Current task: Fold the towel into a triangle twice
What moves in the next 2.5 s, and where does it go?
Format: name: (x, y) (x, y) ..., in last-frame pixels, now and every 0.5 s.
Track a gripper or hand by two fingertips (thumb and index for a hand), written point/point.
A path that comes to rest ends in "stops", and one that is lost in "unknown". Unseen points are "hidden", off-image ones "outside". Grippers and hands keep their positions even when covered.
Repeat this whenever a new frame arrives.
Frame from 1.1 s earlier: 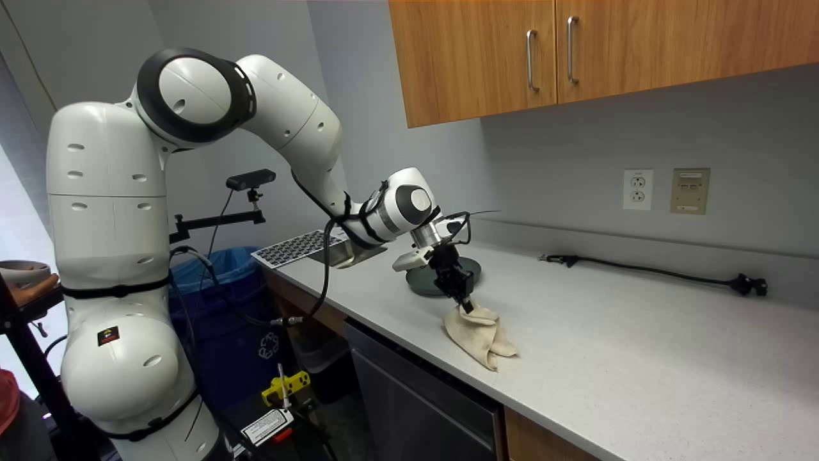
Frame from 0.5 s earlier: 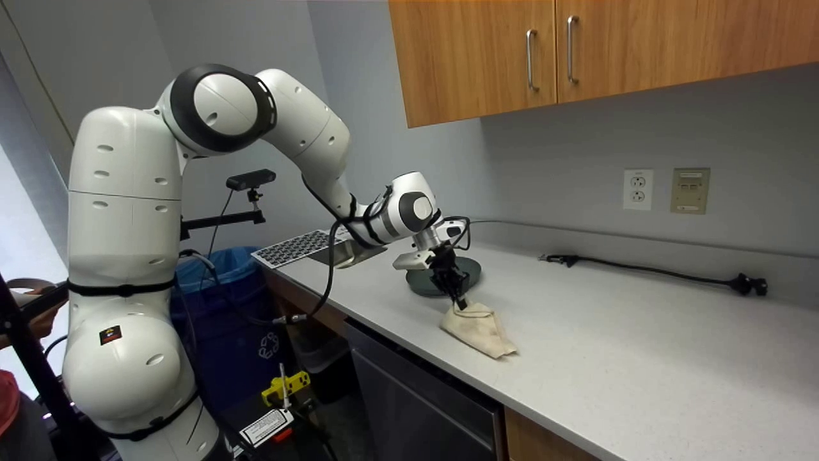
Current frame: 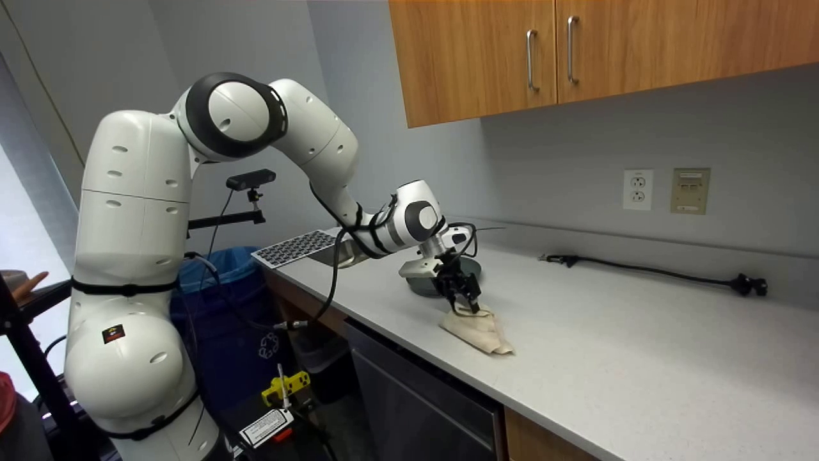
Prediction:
human hand: (19, 288)/(47, 273) (3, 270)/(23, 261) outside outside outside outside
gripper: (476, 310)/(458, 309) (493, 293)/(470, 293) (487, 290)/(464, 288) (468, 283)/(444, 277) (465, 254)/(439, 250) (462, 247)/(437, 243)

